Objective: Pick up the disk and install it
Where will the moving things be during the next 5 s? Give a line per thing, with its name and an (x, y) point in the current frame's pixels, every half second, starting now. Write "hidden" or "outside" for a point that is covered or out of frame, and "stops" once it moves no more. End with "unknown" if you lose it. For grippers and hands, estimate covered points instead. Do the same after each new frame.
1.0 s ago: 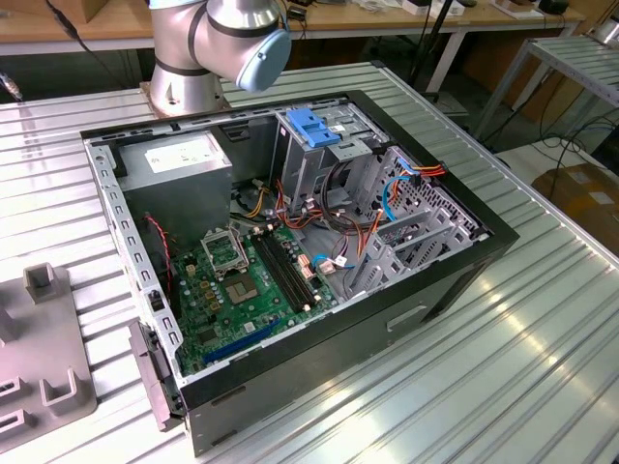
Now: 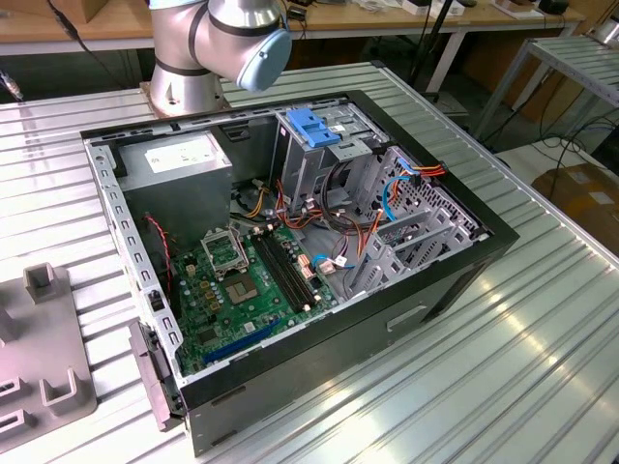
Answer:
hard disk in blue caddy: hidden hidden hidden hidden hidden hidden hidden hidden (4, 130) (7, 123) (10, 112)

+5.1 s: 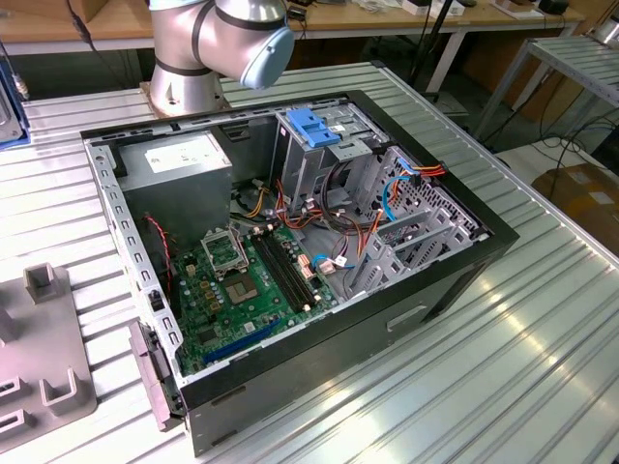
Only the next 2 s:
hard disk in blue caddy: (11, 110) (15, 98) (19, 88) (23, 83) (26, 77)

